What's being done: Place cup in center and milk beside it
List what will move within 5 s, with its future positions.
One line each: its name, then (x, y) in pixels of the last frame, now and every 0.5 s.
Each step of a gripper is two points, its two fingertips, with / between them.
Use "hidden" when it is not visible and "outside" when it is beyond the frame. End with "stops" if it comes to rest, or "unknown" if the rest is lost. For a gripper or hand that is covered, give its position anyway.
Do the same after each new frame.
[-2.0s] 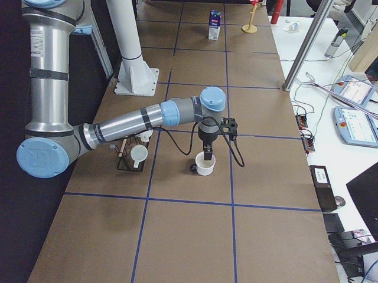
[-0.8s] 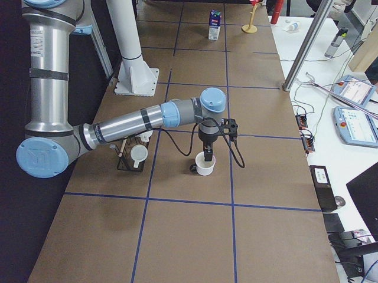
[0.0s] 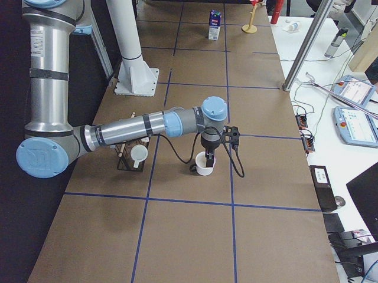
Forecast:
white mug with dark handle: (204, 164) (204, 164) (204, 164) (207, 150) (211, 132) (215, 112) (219, 83) (219, 77) (218, 75) (217, 78) (217, 79)
left gripper: (210, 167)/(210, 162) (209, 170)/(209, 165) (209, 173)/(209, 167) (210, 160)/(210, 154) (210, 141)/(211, 136) (212, 119)/(212, 115) (216, 87)/(214, 83) (216, 79)/(213, 76) (215, 77)/(212, 75) (212, 79)/(209, 77) (209, 89)/(207, 86)

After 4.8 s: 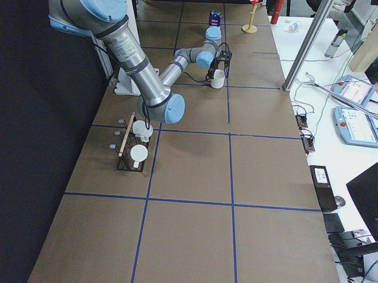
blue and white milk carton: (214, 25) (214, 25) (214, 25) (214, 25) (214, 25) (214, 25) (214, 25) (214, 25) (219, 31) (221, 44) (222, 55)
left gripper: (211, 80)/(207, 78) (208, 99)/(206, 96) (205, 118)/(205, 115) (202, 129)/(203, 126) (201, 132)/(202, 128) stops
right gripper: outside outside outside (213, 11)/(213, 8) (214, 12)/(214, 9) (214, 13)/(214, 10) (215, 13)/(215, 11) (216, 14)/(216, 12) (221, 18)/(221, 15) (223, 30)/(223, 28) (225, 42)/(225, 40)

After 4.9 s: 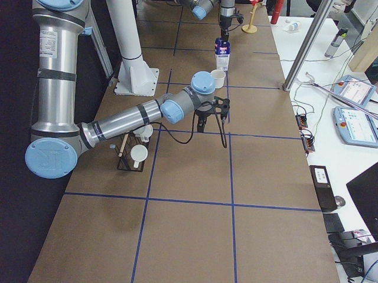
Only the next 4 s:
blue and white milk carton: (222, 55) (222, 58) (222, 62) stops
left gripper: (200, 132)/(201, 129) (200, 132)/(201, 129) (200, 132)/(201, 129) (200, 132)/(201, 129) (201, 134)/(201, 131) (202, 139)/(202, 135) (197, 154)/(198, 150) (189, 174)/(190, 170) (185, 186)/(186, 181)
right gripper: (225, 42)/(225, 40) (224, 45)/(224, 43) (223, 48)/(223, 46) (221, 42)/(221, 39) (219, 30)/(219, 27) outside outside outside outside

